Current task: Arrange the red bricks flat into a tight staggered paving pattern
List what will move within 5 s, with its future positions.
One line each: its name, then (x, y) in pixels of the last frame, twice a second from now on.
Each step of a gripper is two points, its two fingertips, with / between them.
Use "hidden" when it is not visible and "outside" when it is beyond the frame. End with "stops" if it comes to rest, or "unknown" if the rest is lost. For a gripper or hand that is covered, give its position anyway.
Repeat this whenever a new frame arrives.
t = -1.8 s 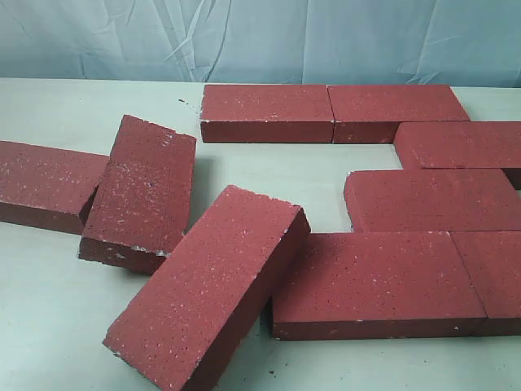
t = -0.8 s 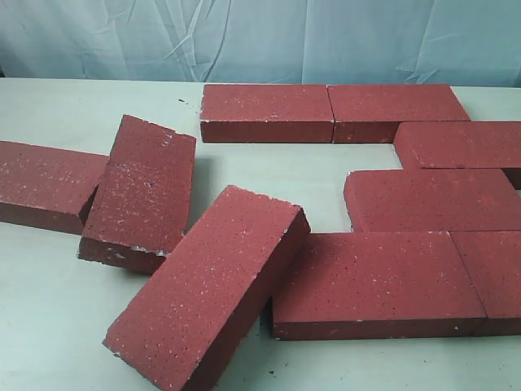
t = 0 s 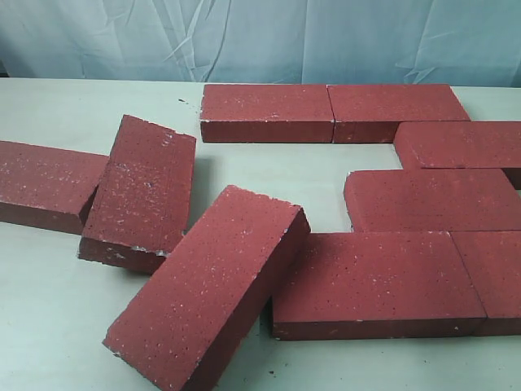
red brick: (208, 292) (208, 292) (208, 292) (208, 292) (208, 292) (210, 291) (231, 267) (257, 239) (271, 223) (258, 242) (253, 246)
red brick: (140, 194) (140, 194) (140, 194) (140, 194) (140, 194) (141, 193) (148, 187) (157, 181) stops
robot's left gripper: outside outside (19, 138)/(19, 138) (96, 180)/(96, 180) (138, 285)/(138, 285) (124, 359)/(124, 360) outside (185, 314)/(185, 314) (215, 268)/(215, 268) (239, 159)/(239, 159) (121, 258)/(121, 258)
robot's right gripper: outside outside (397, 134)/(398, 134) (323, 169)/(324, 169) (312, 166)/(312, 166) (313, 163)/(313, 163) (314, 169)/(314, 169) (315, 169)/(315, 169) (350, 135)/(350, 135) (343, 147)/(343, 146) (345, 145)/(346, 144)

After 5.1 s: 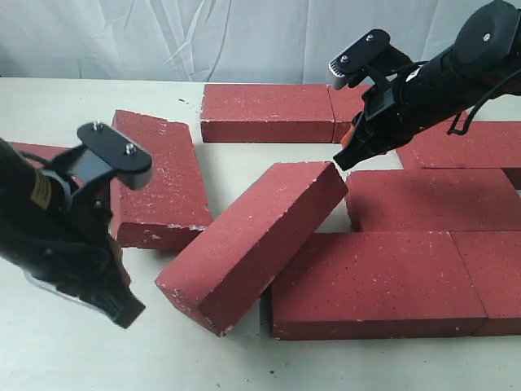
red brick: (252, 246) (252, 246) (276, 222) (299, 198) (285, 133) (263, 155) (268, 159) (270, 160) (269, 157) (267, 152) (267, 152)
robot's left gripper: (122, 287)/(123, 287) (164, 342)/(164, 343) (193, 307)/(194, 307) (232, 284)/(232, 285) (218, 176)/(219, 176) (174, 147)/(174, 148) (181, 149)/(181, 149) (182, 148)/(182, 149) (184, 148)/(184, 148) (150, 136)/(150, 136) (130, 130)/(130, 130)
robot's right gripper: (345, 147)/(345, 147) (343, 160)/(343, 160) (331, 168)/(331, 168) (365, 125)/(365, 125) (363, 113)/(363, 113) (349, 125)/(349, 125) (340, 149)/(340, 149) (319, 206)/(319, 206) (317, 175)/(317, 175) (301, 161)/(302, 161) (222, 204)/(222, 204)

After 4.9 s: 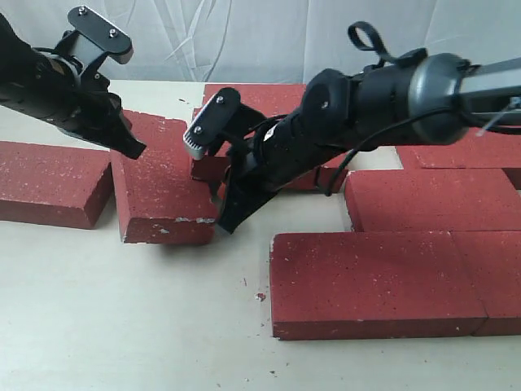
red brick: (267, 152) (267, 152) (266, 156) (267, 158) (267, 159) (264, 163) (264, 165) (264, 165) (270, 159) stops
red brick: (162, 177) (162, 177) (137, 183) (132, 184) (129, 183) (117, 181) stops
red brick: (33, 183) (33, 183) (28, 182) (28, 182) (26, 182) (19, 182) stops
robot's left gripper: (129, 129)/(130, 129) (130, 127)/(130, 127) (131, 121)/(131, 121) (140, 121)/(140, 121) (140, 137)/(141, 137) (118, 132)/(119, 132) (175, 162)/(175, 162) (189, 187)/(189, 187) (195, 169)/(195, 169) (192, 171)/(192, 171) (186, 181)/(186, 181)
robot's right gripper: (224, 196)/(224, 196) (224, 211)/(224, 211) (180, 232)/(180, 232) (211, 217)/(211, 217) (202, 217)/(202, 217) (187, 221)/(187, 221) (308, 181)/(308, 181) (292, 215)/(292, 215) (284, 191)/(284, 191) (281, 174)/(281, 174) (298, 204)/(298, 204)

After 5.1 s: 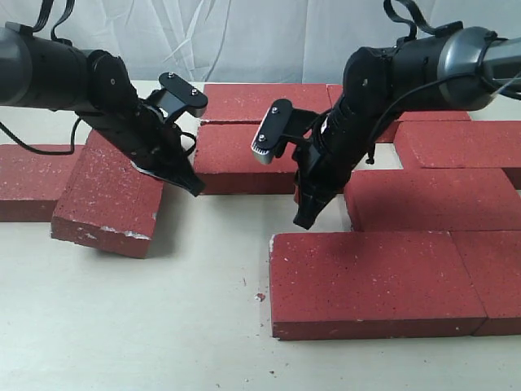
red brick: (269, 159) (270, 158) (270, 157) (272, 157) (273, 156) (284, 157) (287, 157) (287, 157) (287, 157) (289, 157) (302, 158)
robot's left gripper: (187, 179)/(187, 179) (188, 175)/(188, 175) (186, 174)/(186, 174) (189, 168)/(189, 169) (194, 166)/(194, 167) (207, 169)/(207, 170) (210, 161)/(210, 161) (213, 158)/(213, 158) (194, 145)/(195, 145) (200, 163)/(200, 163) (230, 171)/(230, 171)
robot's right gripper: (298, 202)/(298, 202) (292, 187)/(292, 187) (294, 173)/(294, 173) (299, 166)/(299, 166) (338, 149)/(338, 149) (324, 188)/(324, 188) (318, 174)/(318, 174) (312, 169)/(312, 169) (311, 166)/(311, 166) (308, 162)/(308, 162) (307, 161)/(307, 161)

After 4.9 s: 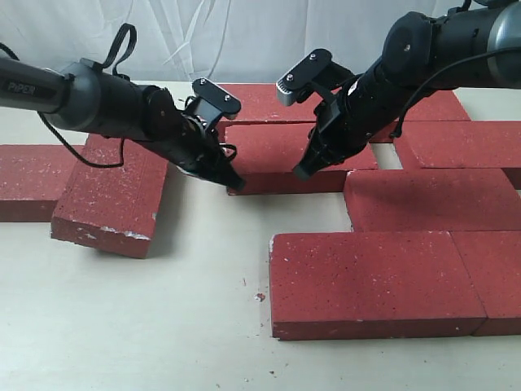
red brick: (300, 158) (307, 157) (310, 157) (329, 157) (338, 156) stops
robot's left gripper: (225, 172)/(226, 172) (234, 178)/(234, 178) (216, 164)/(216, 164) (261, 168)/(262, 168) (267, 169)/(268, 170) (240, 164)/(240, 164) (183, 158)/(183, 158) (107, 158)/(108, 158) outside outside/(46, 193) (31, 233)/(75, 202)

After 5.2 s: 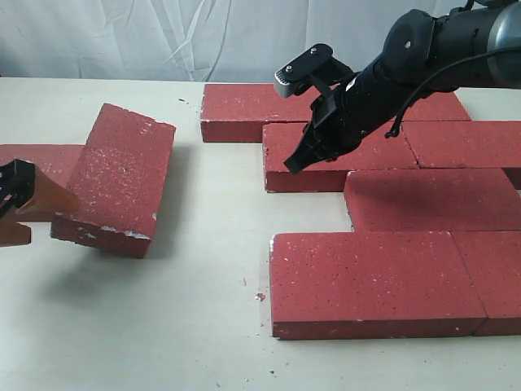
red brick: (115, 181) (115, 181) (115, 181) (116, 179) (125, 177) (153, 135) (141, 132) (133, 176) (127, 191) (121, 206) (118, 212)
robot's left gripper: (34, 237)/(77, 205) (36, 235)/(78, 201) (46, 234)/(88, 201) (59, 235)/(103, 202) (86, 232)/(113, 208) (107, 195)/(126, 177) (62, 163)/(84, 173) (49, 192)/(57, 216) (36, 193)/(55, 217) outside outside
robot's right gripper: (300, 158)/(300, 158) (300, 155)/(300, 155) (300, 155)/(300, 155) (299, 155)/(299, 155) (299, 154)/(299, 154) (299, 154)/(299, 154) (323, 168)/(323, 168) (324, 168)/(324, 168) (319, 161)/(319, 161) (299, 138)/(299, 138) (244, 157)/(244, 157)

